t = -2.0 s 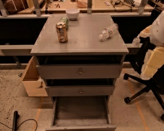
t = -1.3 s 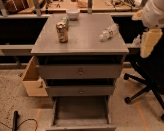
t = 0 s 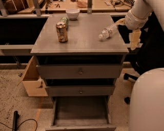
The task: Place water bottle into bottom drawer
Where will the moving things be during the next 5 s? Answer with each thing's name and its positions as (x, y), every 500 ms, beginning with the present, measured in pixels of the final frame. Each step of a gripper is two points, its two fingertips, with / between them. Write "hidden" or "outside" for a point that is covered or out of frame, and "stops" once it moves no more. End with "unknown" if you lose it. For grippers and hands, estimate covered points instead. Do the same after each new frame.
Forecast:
clear plastic water bottle: (109, 32) (109, 32) (109, 32) (109, 32) (109, 32) (109, 31) (108, 31) (114, 31) (120, 32) (124, 34) (121, 41)
white gripper with yellow fingers: (115, 24)/(132, 49) (111, 22)/(131, 45) (108, 20)/(130, 41) (103, 21)/(125, 39) (100, 24)/(119, 38) (101, 30)/(114, 38) (101, 32)/(110, 38) (106, 31)/(115, 38) (112, 29)/(120, 38) (116, 29)/(122, 41) (115, 34)/(118, 48)

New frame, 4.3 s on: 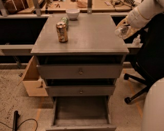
clear plastic water bottle: (125, 32) (122, 39) (119, 46) (116, 57) (111, 73) (107, 90) (100, 96) (92, 99) (84, 105) (83, 109) (82, 114)
white gripper with yellow fingers: (116, 28)/(123, 39) (115, 32)/(120, 46) (114, 36)/(116, 53) (112, 45)/(112, 63) (107, 61)/(107, 79) (102, 78)/(102, 95) (96, 86)/(96, 101) (89, 90)/(89, 104) (80, 98)/(80, 109) (80, 102)/(79, 113) (79, 107)/(78, 118)

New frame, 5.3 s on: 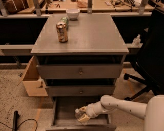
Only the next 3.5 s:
clear plastic water bottle: (81, 117) (80, 118) (80, 117) (79, 117) (78, 118) (77, 119) (76, 119) (77, 118)
white gripper with yellow fingers: (79, 110)/(78, 121) (78, 110)/(77, 121) (78, 110)/(76, 120) (77, 112)/(76, 122) (76, 113)/(74, 123) (77, 111)/(75, 125) (85, 106)/(81, 129) (91, 106)/(85, 129)

